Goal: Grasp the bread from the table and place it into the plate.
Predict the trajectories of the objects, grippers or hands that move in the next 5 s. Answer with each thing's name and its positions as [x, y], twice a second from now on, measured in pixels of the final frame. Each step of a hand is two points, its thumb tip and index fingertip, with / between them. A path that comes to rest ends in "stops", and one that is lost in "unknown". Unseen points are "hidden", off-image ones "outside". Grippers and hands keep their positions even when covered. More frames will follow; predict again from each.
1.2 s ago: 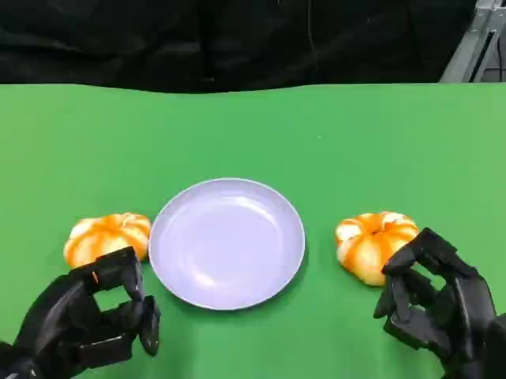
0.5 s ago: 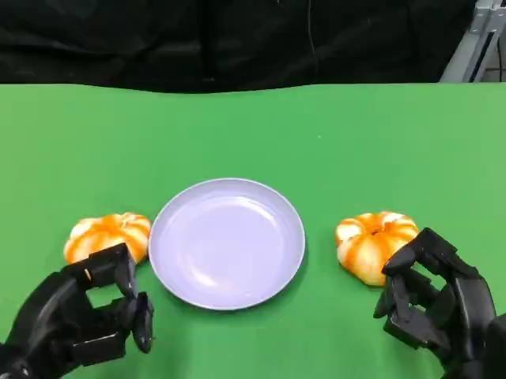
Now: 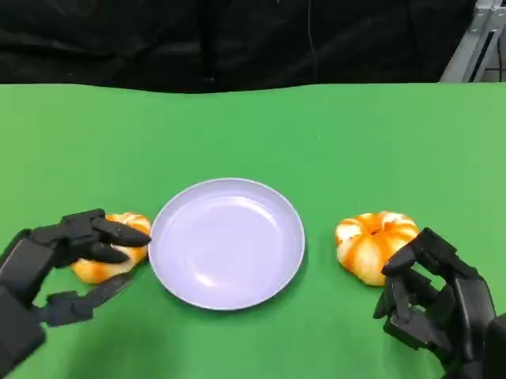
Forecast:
orange striped bread: [108, 246] [108, 246] [108, 246] [108, 246] [108, 245] [110, 243] [114, 222] [158, 200] [190, 214] [218, 235] [240, 251]
left robot hand: [132, 275]/[150, 239] [124, 281]/[137, 225] [119, 284]/[127, 215] [127, 276]/[132, 220] [129, 271]/[131, 222] [130, 263]/[129, 224] [129, 243]/[126, 206] [164, 228]/[171, 185] [189, 241]/[203, 194] [210, 261]/[231, 208] [226, 269]/[251, 212]

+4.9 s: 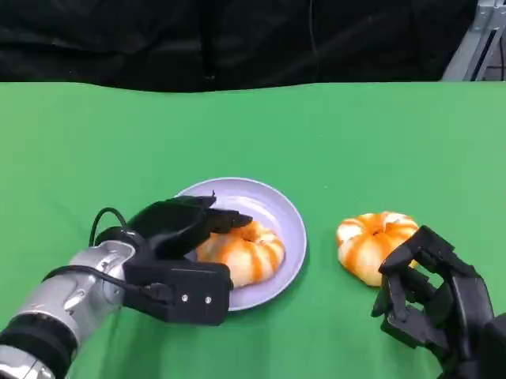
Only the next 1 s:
left robot hand: [226, 276]/[252, 219] [227, 241]/[248, 183] [176, 276]/[180, 232]

